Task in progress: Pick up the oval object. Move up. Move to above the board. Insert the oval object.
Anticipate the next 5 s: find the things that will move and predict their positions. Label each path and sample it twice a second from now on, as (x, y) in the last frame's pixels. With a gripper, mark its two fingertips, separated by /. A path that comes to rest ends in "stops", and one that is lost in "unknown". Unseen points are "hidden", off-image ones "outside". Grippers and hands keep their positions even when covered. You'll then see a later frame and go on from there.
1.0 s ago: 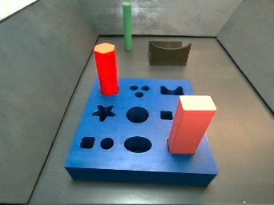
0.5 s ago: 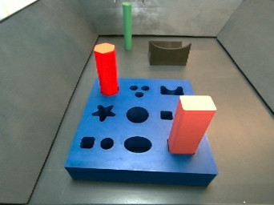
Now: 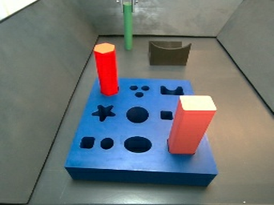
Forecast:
green oval peg: (128, 26) (129, 25) (130, 21) (131, 16) (131, 11) (130, 6) (129, 1) (128, 0) (126, 0) (125, 1) (125, 8)
gripper: (136, 12)/(122, 13) (135, 11)/(125, 11) (137, 12)/(126, 12) (137, 7)/(126, 7) outside outside outside outside outside outside outside

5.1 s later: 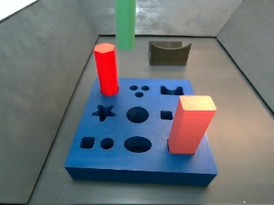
green oval peg: (125, 10) (137, 21) (133, 26) (128, 33) (129, 42) (131, 51) (147, 68) (153, 92) (147, 100) (139, 108) (131, 116)
blue board with shaped holes: (141, 130) (141, 130) (141, 130) (141, 130) (141, 130) (141, 130) (141, 130) (141, 130) (141, 130) (139, 128) (137, 127)
salmon rectangular peg: (191, 124) (191, 124) (191, 124) (191, 124) (191, 124) (191, 124) (191, 124) (191, 124) (191, 124) (187, 123) (183, 121)
gripper: outside outside outside outside outside (140, 20)/(138, 10) (155, 47)/(155, 34) (162, 78)/(162, 62) (154, 89)/(155, 72) (145, 92)/(147, 75) (131, 113)/(134, 97)

